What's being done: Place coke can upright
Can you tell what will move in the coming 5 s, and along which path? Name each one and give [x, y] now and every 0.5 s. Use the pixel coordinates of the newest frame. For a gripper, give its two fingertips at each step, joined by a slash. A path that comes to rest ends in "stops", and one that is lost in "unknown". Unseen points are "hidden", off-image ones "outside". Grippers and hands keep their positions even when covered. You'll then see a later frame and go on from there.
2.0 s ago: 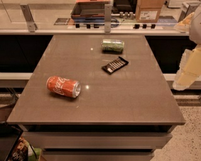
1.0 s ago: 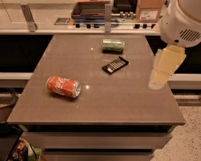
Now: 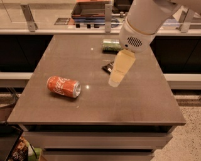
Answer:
robot gripper: [113, 84]/[123, 33] [99, 87]/[111, 37] [85, 92]/[99, 43] [76, 88]/[89, 40] [64, 88]/[77, 40] [58, 95]/[73, 51] [55, 101]/[72, 60] [55, 100]/[72, 62] [57, 97]/[71, 65] [63, 92]/[70, 76] [63, 92]/[69, 77]

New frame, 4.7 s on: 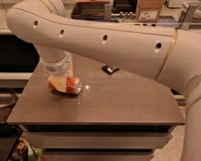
red Coca-Cola can: [65, 84] [64, 85] [65, 82] [66, 79] [67, 75] [62, 75] [58, 76] [53, 76] [49, 75] [48, 75] [47, 74]
robot gripper: [63, 91]/[69, 77] [62, 92]/[69, 78] [63, 89]/[69, 75] [64, 86]/[69, 72] [66, 82]/[70, 69] [62, 83]/[65, 69] [57, 83]/[61, 69] [52, 83]/[57, 69] [47, 83]/[53, 69] [46, 82]/[53, 69] [44, 81]/[52, 68]

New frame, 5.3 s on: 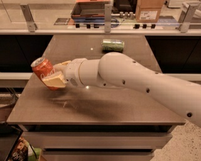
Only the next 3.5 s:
red Coca-Cola can: [46, 74] [47, 74] [48, 74] [48, 74] [50, 75] [51, 75] stops
robot gripper: [44, 80]/[52, 68] [44, 80]/[53, 68] [45, 80]/[54, 68] [46, 81]/[54, 69] [48, 82]/[55, 71] [49, 83]/[56, 72] [48, 83]/[55, 71] [45, 89]/[62, 68]

